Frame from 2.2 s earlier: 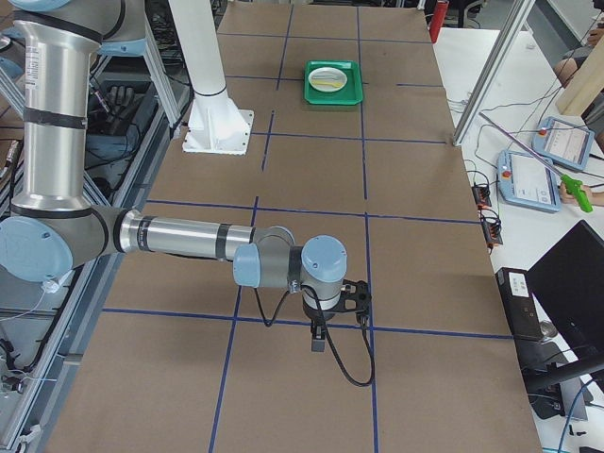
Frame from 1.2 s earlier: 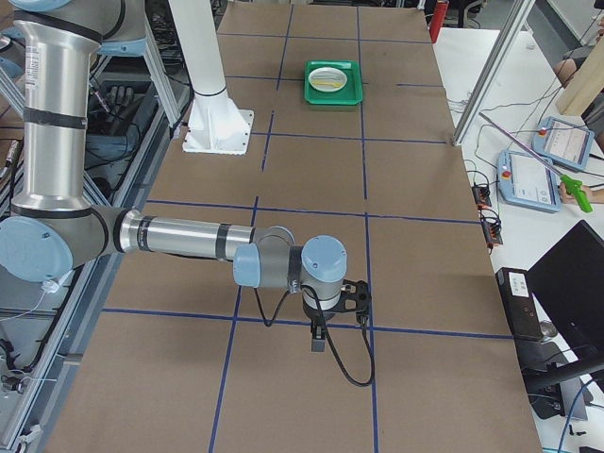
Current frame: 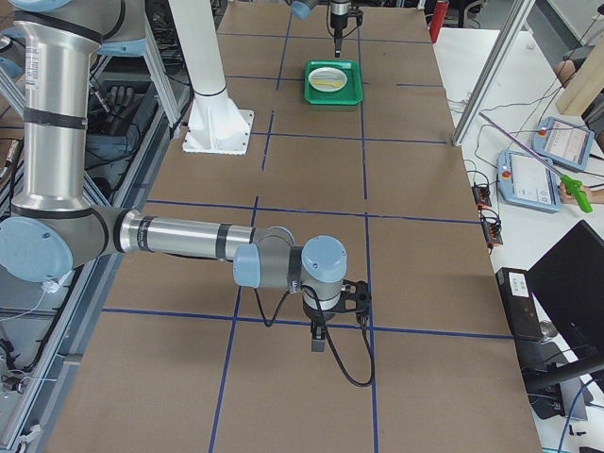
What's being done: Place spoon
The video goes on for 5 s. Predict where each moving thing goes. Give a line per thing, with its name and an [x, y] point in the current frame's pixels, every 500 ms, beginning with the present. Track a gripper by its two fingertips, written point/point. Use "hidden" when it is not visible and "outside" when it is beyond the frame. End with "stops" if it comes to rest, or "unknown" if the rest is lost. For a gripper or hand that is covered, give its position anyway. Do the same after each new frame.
yellow plastic spoon: [327, 85] [327, 85] [327, 85] [327, 85] [327, 85] [327, 85] [329, 80] [332, 69] [335, 59] [335, 66] [334, 81]
robot's left gripper: [334, 55]/[334, 65] [332, 73]/[332, 82] [329, 81]/[328, 88] [327, 83]/[326, 90] [326, 84]/[325, 92] [325, 85]/[325, 91] [325, 88]/[325, 89] [326, 79]/[326, 81] [334, 60]/[334, 62] [336, 67]/[336, 69] [331, 85]/[331, 86]

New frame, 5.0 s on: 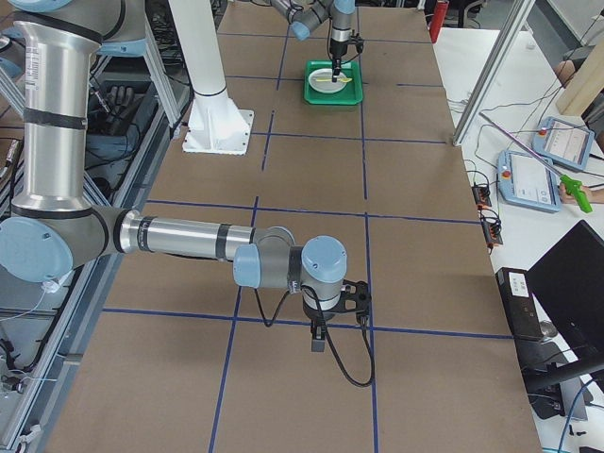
yellow plastic spoon: [334, 80] [331, 88] [327, 95] stops
robot's left gripper: [331, 84]/[332, 86] [325, 97]/[325, 99] [325, 99]/[325, 101] [325, 100]/[325, 101] [326, 97]/[326, 103] [327, 93]/[328, 101] [335, 78]/[336, 87] [355, 39]/[354, 48] [361, 2]/[358, 12] outside/[338, 3] outside/[331, 0]

